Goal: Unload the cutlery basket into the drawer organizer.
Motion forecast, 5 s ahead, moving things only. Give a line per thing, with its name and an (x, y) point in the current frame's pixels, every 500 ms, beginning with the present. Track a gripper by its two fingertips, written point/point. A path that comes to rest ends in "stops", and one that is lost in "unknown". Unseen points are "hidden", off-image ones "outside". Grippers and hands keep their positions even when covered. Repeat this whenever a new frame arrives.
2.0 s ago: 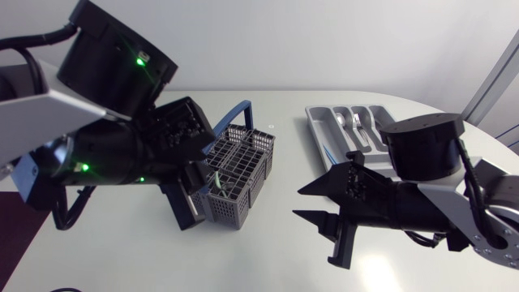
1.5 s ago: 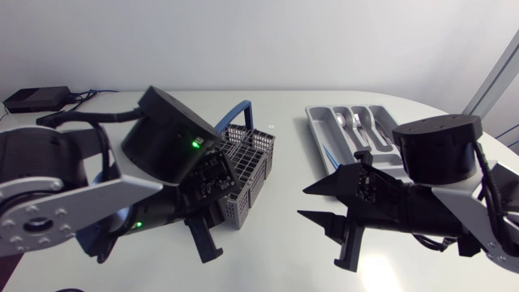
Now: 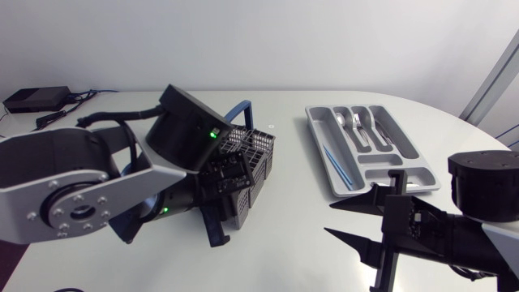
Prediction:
small metal spoon: hidden hidden hidden hidden hidden hidden (221, 180) (219, 159) (252, 139) (304, 132) (317, 133)
robot's left gripper: (230, 176)/(235, 199) (227, 179)/(226, 203) (222, 174)/(215, 197) (227, 176)/(218, 196) (225, 182)/(222, 187) (224, 183)/(224, 183) (221, 164)/(221, 164) (214, 142)/(214, 142) (235, 121)/(235, 121) (284, 117)/(284, 117) (302, 119)/(302, 119)
robot's right gripper: (324, 231)/(330, 208) (320, 233)/(325, 209) (317, 235)/(322, 211) (313, 234)/(318, 210) (313, 233)/(317, 210) (312, 233)/(316, 211) (311, 235)/(315, 212) (311, 235)/(316, 211) (316, 199)/(327, 177) (321, 159)/(337, 139) (314, 143)/(329, 128)

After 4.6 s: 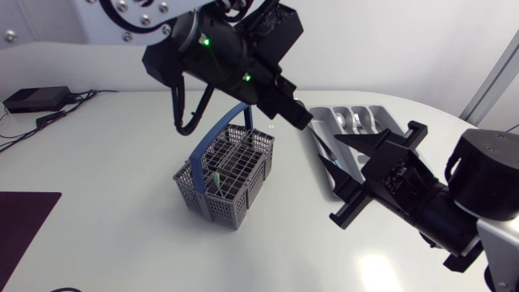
small metal spoon: (315, 131) (318, 134) (320, 137) (321, 139) (343, 148) (377, 162) (387, 172) (392, 179) stops
robot's left gripper: (291, 115)/(291, 115) (302, 120)/(302, 120) (301, 123)/(301, 123) (293, 119)/(309, 129) (244, 75)/(279, 94) (222, 104)/(252, 129) (214, 129)/(240, 160) (210, 153)/(231, 191) (205, 165)/(224, 206) (201, 176)/(211, 195) (186, 178)/(194, 191)
robot's right gripper: (318, 157)/(334, 137) (314, 141)/(328, 127) (318, 134)/(321, 132) (316, 137)/(317, 137) (346, 148)/(346, 147) (374, 164)/(374, 164) (388, 171)/(388, 170) (389, 184)/(389, 183) (394, 185)/(396, 159) (386, 182)/(389, 151) (323, 157)/(331, 129)

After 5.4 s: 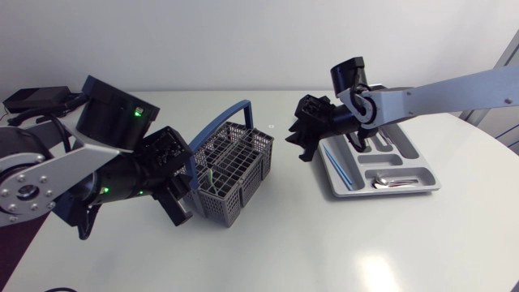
light green plastic spoon: (212, 184) (208, 182) (204, 179) (201, 177) (201, 175) (197, 172) (187, 167) (186, 165) hidden hidden hidden
robot's left gripper: (182, 172)/(190, 185) (180, 169)/(189, 181) (170, 165)/(179, 176) (167, 154)/(175, 164) (169, 156)/(178, 167) (171, 157)/(180, 167) (170, 151)/(178, 160) (157, 146)/(168, 158) (166, 148)/(180, 160) (169, 150)/(184, 162) (173, 151)/(187, 163)
robot's right gripper: (287, 141)/(291, 132) (267, 133)/(267, 132) (273, 145)/(273, 144) (267, 159)/(267, 159) (286, 152)/(286, 152) (279, 161)/(279, 161) (269, 179)/(269, 179) (285, 170)/(288, 164) (290, 171)/(298, 153) (292, 175)/(301, 154) (293, 175)/(302, 154)

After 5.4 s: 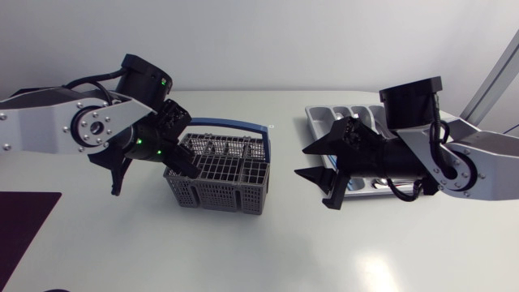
light green plastic spoon: hidden hidden hidden hidden hidden (178, 151) (173, 150) (191, 137) (212, 129) (247, 139) (251, 138)
robot's left gripper: (176, 154)/(187, 162) (180, 157)/(182, 159) (180, 154)/(180, 154) (178, 147)/(178, 147) (174, 142)/(174, 142) (170, 135)/(170, 135) (161, 138)/(161, 138) (159, 121)/(159, 121) (199, 123)/(199, 123) (226, 126)/(227, 126) (233, 127)/(234, 127)
robot's right gripper: (294, 174)/(303, 153) (295, 175)/(304, 154) (295, 175)/(304, 154) (297, 174)/(306, 152) (298, 177)/(307, 155) (299, 178)/(308, 156) (299, 179)/(309, 157) (300, 174)/(309, 151) (277, 170)/(290, 142) (250, 166)/(265, 139) (244, 152)/(255, 134)

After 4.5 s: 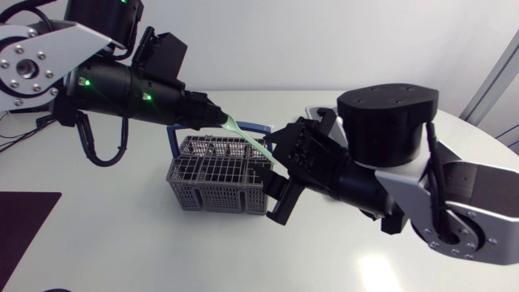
light green plastic spoon: (247, 139) (251, 138) (255, 137) (262, 136) (308, 141) (372, 164) (395, 176) (399, 179) (400, 182) hidden (400, 182)
robot's left gripper: (226, 126)/(227, 126) (233, 127)/(234, 127) (234, 128)/(234, 128) (230, 122)/(241, 124) (184, 85)/(216, 91) (153, 95)/(183, 109) (142, 104)/(172, 119) (131, 110)/(161, 126) (123, 121)/(153, 138) (126, 149)/(153, 166) (150, 164)/(173, 182)
robot's right gripper: (250, 166)/(265, 139) (244, 152)/(255, 134) (249, 138)/(251, 134) (250, 137)/(251, 135) (306, 135)/(307, 133) (366, 178)/(366, 176) (392, 169)/(392, 167) (390, 180)/(389, 176) (373, 174)/(374, 150) (297, 180)/(299, 161) (276, 186)/(278, 172)

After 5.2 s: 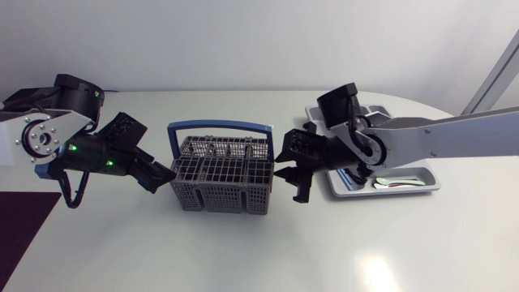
robot's left gripper: (155, 165)/(178, 184) (158, 164)/(181, 182) (127, 154)/(153, 169) (99, 141)/(130, 154) (65, 126)/(104, 136) (44, 130)/(91, 139) (55, 157)/(102, 164) (66, 179)/(111, 182) (69, 182)/(113, 185) stops
robot's right gripper: (273, 176)/(276, 163) (271, 171)/(274, 158) (283, 169)/(290, 147) (329, 152)/(352, 119) (384, 137)/(427, 111) (428, 137)/(488, 118) (419, 162)/(473, 152) (408, 178)/(456, 176) (406, 181)/(453, 180) stops

